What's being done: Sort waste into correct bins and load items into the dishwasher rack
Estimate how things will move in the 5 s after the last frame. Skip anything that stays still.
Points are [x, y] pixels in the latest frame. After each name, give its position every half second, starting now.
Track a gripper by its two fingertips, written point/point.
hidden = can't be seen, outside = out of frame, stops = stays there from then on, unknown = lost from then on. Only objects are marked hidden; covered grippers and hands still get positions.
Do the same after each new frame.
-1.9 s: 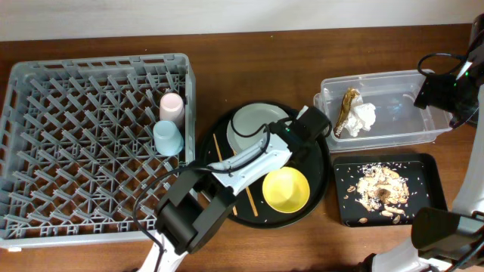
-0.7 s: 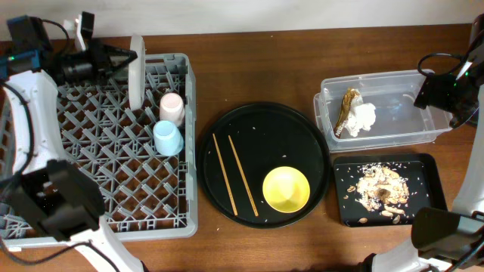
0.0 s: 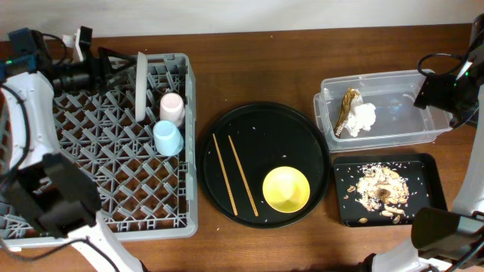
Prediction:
wooden chopstick: [225, 175] [225, 175] [225, 175] [225, 175] [225, 174] [226, 174] [227, 174] [209, 169] [191, 165] [178, 161] hidden
robot's left gripper: [127, 74]/[135, 61] [171, 105]/[190, 103] [228, 167]/[240, 167] [221, 179]/[229, 178] [221, 177]/[221, 177] [221, 168]/[242, 166] [227, 175]/[227, 175] [215, 137]/[215, 137] [169, 149]/[169, 149] [170, 153]/[183, 153] [180, 147]/[194, 147]

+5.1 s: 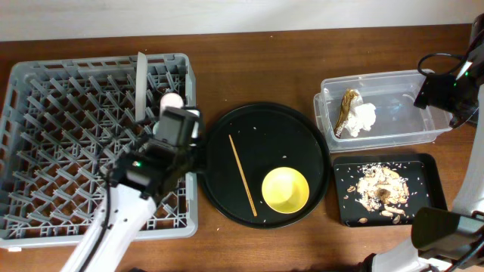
wooden chopstick: [243, 175] [243, 175] [222, 176] [200, 176] [186, 177] [181, 179] stops
yellow bowl: [286, 190] [286, 190] [285, 190] [284, 191] [283, 191] [283, 191] [283, 191] [283, 191] [283, 191] [280, 188] [272, 181]
robot's left gripper: [193, 149]/[206, 150] [234, 160]/[250, 158] [239, 163]/[245, 162] [235, 149]/[235, 149] [182, 155]/[182, 155] [177, 156]/[184, 156] [192, 152]/[206, 153] [298, 187]/[311, 198] [295, 196]/[304, 204] [297, 203]/[301, 207] [294, 207]/[295, 208]

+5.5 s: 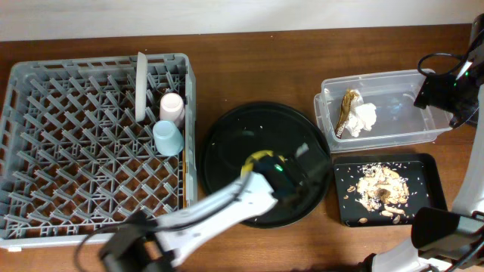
yellow bowl: [265, 174] [215, 163] [183, 162] [176, 172] [165, 170] [161, 175] stops
robot's left gripper: [285, 188]/[285, 188] [209, 158]/[209, 158] [178, 163]/[178, 163] [171, 167]/[171, 167] [156, 164]/[156, 164] [127, 175]/[132, 159] [114, 167]/[125, 155] [108, 182]/[127, 169] [92, 204]/[120, 190] [88, 208]/[118, 194] [87, 208]/[118, 194]
robot's right gripper: [424, 105]/[471, 122] [425, 106]/[471, 123] [425, 106]/[471, 123] [425, 106]/[471, 123] [425, 106]/[471, 123] [425, 105]/[471, 123] [425, 106]/[471, 123] [425, 105]/[472, 123] [412, 119]/[473, 131] [467, 159]/outside [376, 158]/[436, 148]

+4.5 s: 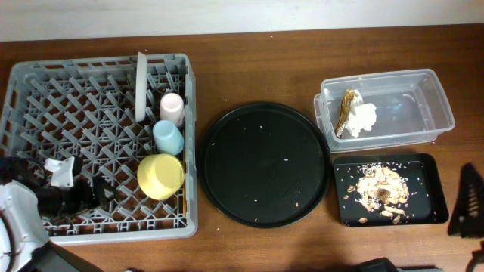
robot's left gripper: [88, 208]/[118, 194] [87, 208]/[118, 194] [87, 208]/[118, 194] [87, 208]/[118, 194] [87, 208]/[118, 194] [84, 203]/[117, 191] [106, 179]/[151, 192] [97, 145]/[159, 164] [105, 161]/[152, 164] [117, 176]/[157, 171] [118, 175]/[159, 172]
robot's right gripper: [467, 159]/outside [376, 158]/[436, 148] [342, 160]/[383, 153] [336, 166]/[374, 162] stops

